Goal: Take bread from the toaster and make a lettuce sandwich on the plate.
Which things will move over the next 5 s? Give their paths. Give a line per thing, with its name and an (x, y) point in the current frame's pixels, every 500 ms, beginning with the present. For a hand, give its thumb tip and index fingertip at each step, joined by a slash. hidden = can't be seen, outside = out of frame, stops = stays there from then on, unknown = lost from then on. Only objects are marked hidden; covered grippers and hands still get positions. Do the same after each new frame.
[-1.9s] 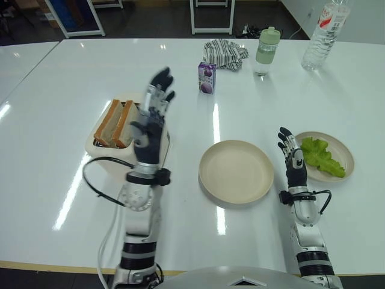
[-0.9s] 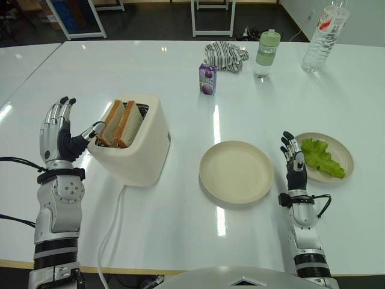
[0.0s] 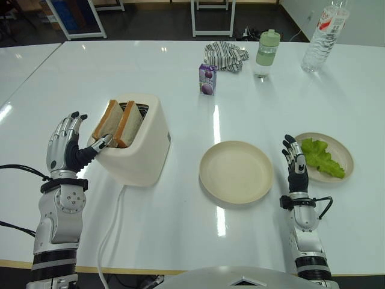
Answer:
slice of white bread: (110, 124) (110, 124) (109, 119) (139, 104) (174, 117) (214, 147) (246, 172) (247, 177) stops
green lettuce leaf: (320, 157) (320, 157) (320, 157) (320, 157) (320, 157) (320, 157) (320, 157) (319, 157) (318, 157) (318, 154) (318, 145)
large beige plate: (236, 172) (236, 172) (236, 172) (236, 172) (236, 172) (236, 172) (237, 172) (242, 176) (244, 178) stops
left robot hand: (111, 136)/(85, 116) (106, 134)/(97, 125) (104, 129)/(96, 122) (125, 106)/(114, 94) (160, 111)/(148, 99) (203, 136)/(193, 128) (235, 154)/(227, 146) (219, 143)/(217, 126) (181, 131)/(197, 115) (182, 137)/(198, 120) (184, 139)/(199, 123)
right robot hand: (301, 157)/(286, 135) (301, 157)/(286, 135) (300, 157)/(286, 137) (298, 157)/(284, 138) (299, 158)/(285, 139) (300, 158)/(287, 139) (301, 157)/(290, 137) (301, 156)/(299, 126) (301, 155)/(318, 117) (318, 154)/(335, 129) (323, 151)/(333, 131)

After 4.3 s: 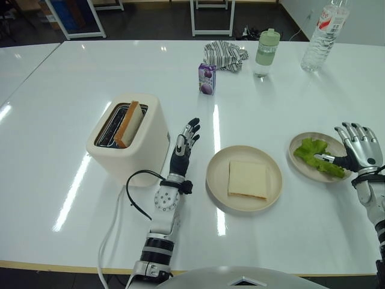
slice of white bread: (129, 125) (129, 125) (129, 125) (129, 125) (129, 125) (129, 125) (129, 125) (129, 125) (129, 125) (129, 125) (129, 112)
green lettuce leaf: (318, 157) (318, 148) (317, 140) (297, 140) (246, 153) (245, 166) (245, 173) stops
left robot hand: (181, 136)/(197, 119) (183, 138)/(198, 122) (185, 140)/(200, 125) (186, 142)/(200, 128) (186, 143)/(200, 129) (187, 143)/(201, 130) (188, 143)/(202, 131) (188, 143)/(202, 131) (177, 134)/(159, 73) (132, 140)/(98, 104) (122, 126)/(99, 102)
right robot hand: (315, 156)/(336, 128) (321, 152)/(334, 130) (327, 149)/(332, 132) (311, 150)/(310, 137) (264, 158)/(257, 146) (262, 173)/(255, 161) (262, 180)/(255, 169) (260, 187)/(261, 166) (325, 145)/(310, 113) (319, 149)/(304, 120) (316, 152)/(302, 125)

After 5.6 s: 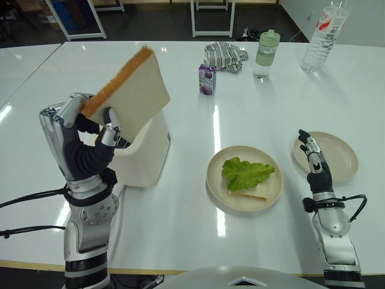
slice of white bread: (128, 97) (208, 133) (250, 151) (255, 159) (251, 167) (250, 172) (249, 172) (248, 173) (244, 175) stops
left robot hand: (109, 110)/(100, 101) (189, 127)/(183, 120) (235, 134)/(230, 127) (244, 141)/(238, 135) (242, 149)/(238, 144) (241, 154)/(235, 148) (240, 155)/(235, 149) (240, 157)/(235, 149) (242, 158)/(236, 147) (229, 143)/(221, 120) (219, 149)/(215, 129)
right robot hand: (313, 155)/(300, 131) (333, 154)/(322, 133) (338, 156)/(328, 137) (335, 158)/(325, 140) (333, 159)/(324, 141) (322, 157)/(319, 138) (279, 187)/(278, 159) (235, 217)/(236, 179) (229, 213)/(232, 179) (229, 213)/(233, 178) (239, 197)/(247, 158)

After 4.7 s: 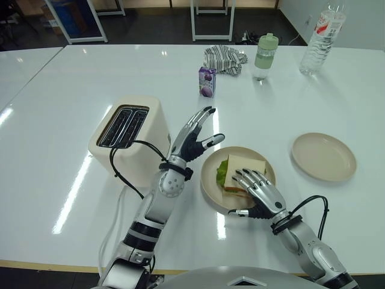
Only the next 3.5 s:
slice of white bread: (242, 180) (242, 180) (242, 180) (241, 164) (240, 148) (241, 143) stops
slice of white bread: (244, 175) (245, 173) (245, 173) (244, 158) (242, 142) (244, 137) stops
green lettuce leaf: (240, 175) (240, 174) (240, 174) (239, 158) (238, 143) (240, 138) stops
large beige plate: (238, 178) (238, 178) (238, 178) (238, 162) (237, 146) (239, 141) stops
left robot hand: (224, 137)/(215, 110) (217, 157)/(215, 141) (196, 218)/(202, 213) (208, 200)/(212, 195) (220, 181)/(223, 177) (220, 184)/(222, 178) (183, 131)/(196, 110) (179, 129)/(190, 111)
right robot hand: (229, 213)/(233, 178) (245, 186)/(257, 145) (279, 228)/(276, 219) (260, 207)/(259, 201) (241, 187)/(242, 182) (249, 191)/(250, 184) (282, 152)/(275, 129) (286, 148)/(278, 128)

